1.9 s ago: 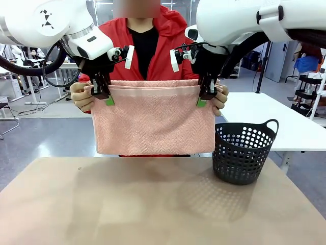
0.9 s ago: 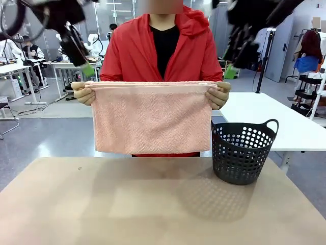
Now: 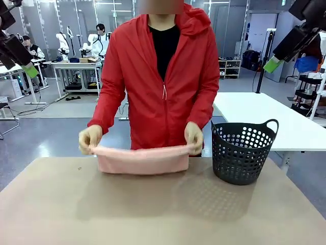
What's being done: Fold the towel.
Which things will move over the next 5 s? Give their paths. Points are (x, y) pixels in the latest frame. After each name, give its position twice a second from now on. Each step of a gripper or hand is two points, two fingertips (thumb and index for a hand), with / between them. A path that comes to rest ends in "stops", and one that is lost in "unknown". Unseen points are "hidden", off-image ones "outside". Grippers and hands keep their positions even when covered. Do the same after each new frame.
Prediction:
pink towel: (143, 159) (142, 177) (141, 183) (158, 179) (169, 182) (165, 187) (160, 191) (158, 199) (155, 206) (154, 211) (154, 211)
black perforated basket: (243, 152) (243, 152) (243, 152) (243, 152) (243, 152) (243, 152) (243, 152) (243, 152) (243, 152) (243, 152) (235, 139)
hand on the left: (93, 147)/(90, 152) (104, 164)/(96, 163) (107, 173)/(98, 167) (148, 142)/(142, 148) (179, 165)/(176, 170) (155, 152)/(153, 156) (131, 138)/(129, 142) (128, 145)/(126, 150) (125, 152)/(123, 158) (126, 157)/(124, 163) (138, 156)/(136, 163)
hand on the right: (190, 144)/(190, 151) (187, 158)/(192, 164) (180, 168)/(190, 170) (183, 170)/(191, 170) (185, 165)/(190, 168) (179, 169)/(187, 173) (173, 173)/(184, 178) (183, 161)/(189, 167) (194, 149)/(195, 155) (218, 124)/(210, 135) (224, 114)/(219, 121)

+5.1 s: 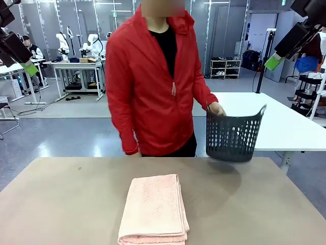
black perforated basket: (233, 135) (256, 108) (258, 104) (261, 100) stops
hand on the left: (141, 156)/(139, 163) (178, 154)/(186, 155) (188, 150)/(196, 151) (198, 146)/(205, 147) (202, 148)/(210, 148) (206, 151)/(212, 150) (208, 150)/(214, 149) (208, 148)/(214, 148) (207, 142)/(212, 142) (203, 136)/(208, 136) (201, 138)/(207, 138)
hand on the right: (224, 114)/(220, 119) (237, 95)/(233, 102) (240, 91)/(238, 99) (244, 87)/(243, 96) (229, 105)/(228, 108) outside outside outside outside outside outside
robot's left gripper: (33, 73)/(12, 64) (48, 94)/(30, 89) (68, 146)/(57, 149) (95, 171)/(86, 176) (123, 179)/(110, 187) (135, 189)/(122, 200) (137, 195)/(125, 206) (139, 199)/(130, 210) (140, 203)/(135, 209) (139, 203)/(138, 205) (139, 203)/(138, 205)

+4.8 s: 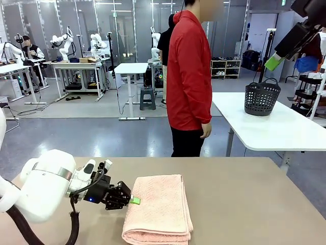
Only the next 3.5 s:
pink towel: (158, 211) (157, 210) (134, 207) (76, 198) (38, 194) (36, 196) stops
hand on the left: (201, 137)/(207, 137) (202, 140)/(208, 139) (204, 141)/(211, 140) stops
robot's left gripper: (140, 203)/(138, 205) (139, 203)/(138, 205) (128, 197)/(127, 198) (65, 184)/(64, 185) (17, 184)/(16, 185) (14, 180)/(9, 188) (5, 173)/outside (3, 166)/outside

